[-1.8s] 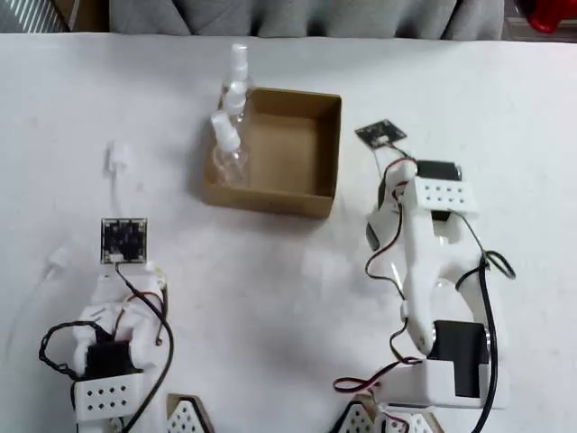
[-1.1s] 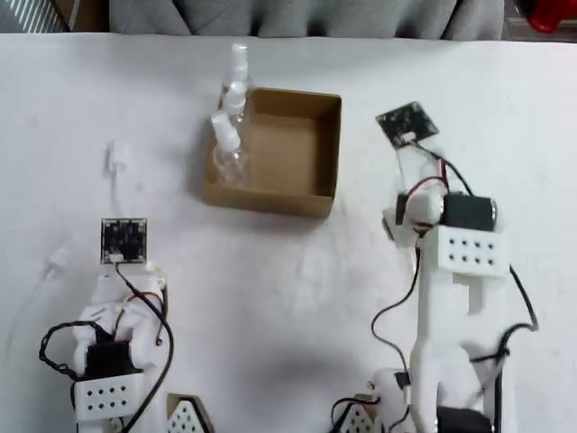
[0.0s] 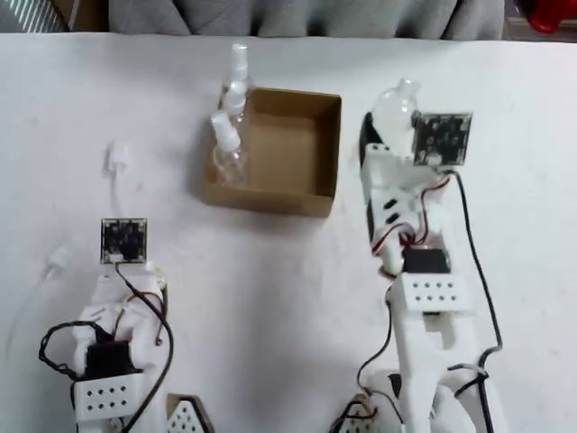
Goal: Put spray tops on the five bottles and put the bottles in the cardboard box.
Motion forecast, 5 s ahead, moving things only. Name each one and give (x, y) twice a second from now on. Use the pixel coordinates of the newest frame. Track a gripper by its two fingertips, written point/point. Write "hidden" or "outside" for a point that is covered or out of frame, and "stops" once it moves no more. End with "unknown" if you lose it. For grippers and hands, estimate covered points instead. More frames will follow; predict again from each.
clear plastic bottle: (395, 137) (388, 147) (428, 173) (427, 191) (389, 209) (383, 210) (373, 242) (368, 250) (364, 257) stops
right gripper: (369, 113)/(417, 111) (362, 133)/(412, 124) (403, 155)/(456, 153) (402, 174)/(455, 172) (362, 199)/(409, 189) (356, 199)/(402, 191) (349, 245)/(390, 232) (347, 250)/(388, 240) (348, 253)/(389, 247) (353, 256)/(395, 252) (349, 251)/(395, 249)

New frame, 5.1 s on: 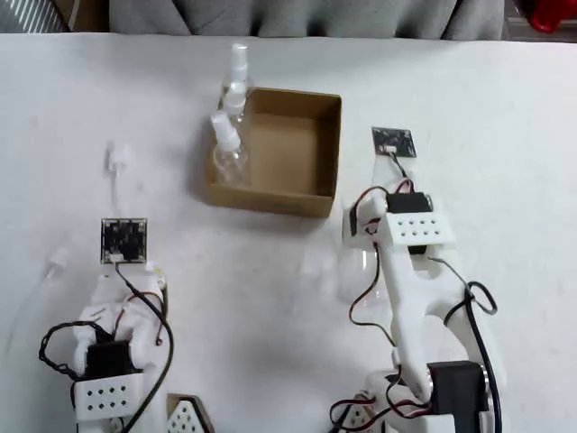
clear plastic bottle: (362, 260) (362, 260) (362, 261) (367, 260) (371, 237) (378, 185) (382, 157) (389, 135) (371, 140) (344, 164) (344, 181)
right gripper: (348, 250)/(394, 248) (346, 246)/(390, 244) (343, 250)/(386, 248) (345, 251)/(385, 249) (350, 225)/(391, 224) (358, 164)/(402, 165) (361, 134)/(407, 134) (366, 112)/(415, 112) (351, 124)/(403, 120) (323, 152)/(377, 144) (322, 169)/(375, 161)

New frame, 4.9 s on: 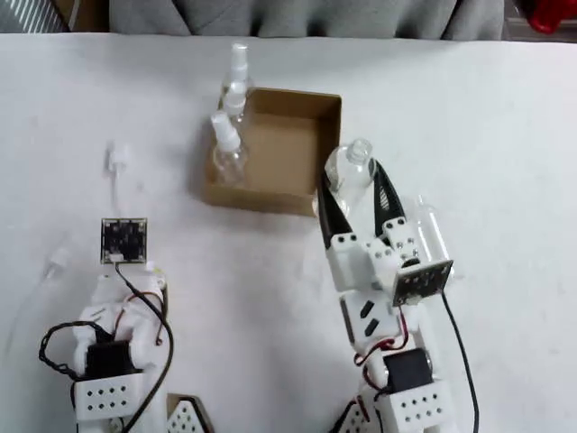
clear plastic bottle: (343, 180) (345, 185) (336, 190) (331, 193) (330, 193) (330, 193) (329, 193) (316, 197) (297, 207) (297, 207) (292, 210)
white spray top with tube: (47, 277) (47, 277) hidden hidden hidden hidden hidden (110, 110) (140, 79) (203, 68) (223, 74)
left gripper: (137, 262)/(142, 262) (96, 269)/(101, 268) (67, 254)/(73, 255) (48, 247)/(62, 251) (46, 248)/(78, 256) (51, 251)/(70, 258) (52, 189)/(66, 192) (91, 116)/(112, 118) (124, 51)/(156, 45) (186, 39)/(219, 31) (207, 41)/(241, 37)
right gripper: (322, 167)/(375, 159) (321, 176)/(372, 168) (311, 185)/(361, 175) (305, 191)/(354, 179) (305, 191)/(353, 180) (305, 191)/(353, 180) (304, 192)/(353, 180) (290, 199)/(339, 184) (272, 210)/(319, 192) (272, 210)/(319, 192) (268, 214)/(314, 194)

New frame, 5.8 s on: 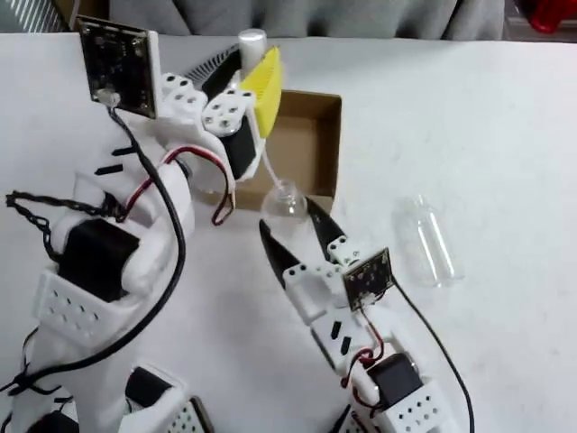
clear plastic bottle: (285, 214) (285, 214) (285, 214) (284, 214) (284, 214) (284, 214) (284, 214) (284, 214) (284, 214) (305, 203) (310, 194)
white spray top with tube: (255, 83) (286, 136) (287, 168) (283, 179) (283, 186) (281, 183) (279, 180) (283, 182) (280, 182) (306, 170) (315, 163)
left gripper: (242, 45)/(276, 47) (274, 111)/(304, 114) (278, 148)/(307, 153) (273, 159)/(309, 168) (272, 166)/(319, 178) (268, 164)/(315, 176) (265, 161)/(310, 174) (254, 180)/(306, 205) (222, 207)/(284, 248) (230, 218)/(237, 223) (265, 238)/(271, 242)
right gripper: (261, 219)/(306, 198) (261, 219)/(306, 198) (261, 220)/(305, 198) (260, 220)/(304, 198) (261, 220)/(305, 198) (261, 220)/(305, 198) (261, 220)/(305, 198) (261, 220)/(305, 198) (261, 220)/(305, 198) (282, 204)/(330, 185) (285, 192)/(335, 175)

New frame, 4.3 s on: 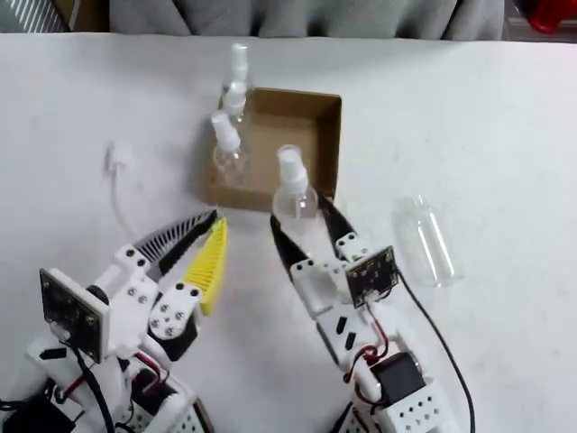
clear plastic bottle: (296, 209) (320, 193) (294, 195) (289, 194) (297, 184) (319, 164) (323, 130) (328, 107) (323, 95) (316, 99) (316, 99)
white spray top with tube: (293, 176) (325, 161) (300, 166) (314, 182) (327, 177) (341, 147) (341, 105) (340, 75) (331, 62) (320, 69) (319, 69)
left gripper: (216, 211)/(225, 217) (250, 228)/(256, 232) (287, 253)/(293, 258) (282, 237)/(287, 243) (240, 227)/(245, 232) (155, 226)/(161, 226) (157, 243)/(163, 244) stops
right gripper: (272, 214)/(319, 193) (296, 189)/(345, 173) (269, 197)/(319, 177) (273, 197)/(325, 181) (286, 184)/(338, 173) (307, 156)/(358, 152) (310, 119)/(356, 115) (311, 97)/(352, 94) (304, 86)/(343, 83) (300, 92)/(338, 87) (299, 91)/(337, 85)

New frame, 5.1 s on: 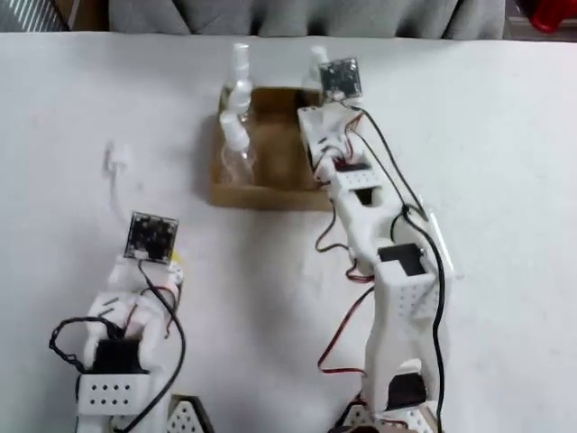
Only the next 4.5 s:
clear plastic bottle: (316, 99) (316, 101) (316, 103) (316, 101) (319, 103) (320, 104) (325, 106) stops
white spray top with tube: (318, 69) (320, 74) (320, 77) (318, 74) (323, 77) (324, 77) stops
right gripper: (298, 91)/(336, 85) (299, 97)/(337, 91) (300, 99)/(338, 94) (299, 97)/(337, 91) (300, 106)/(340, 97) (299, 108)/(341, 96) (293, 115)/(345, 94) (294, 114)/(348, 93) (299, 107)/(354, 92) (304, 96)/(363, 85)

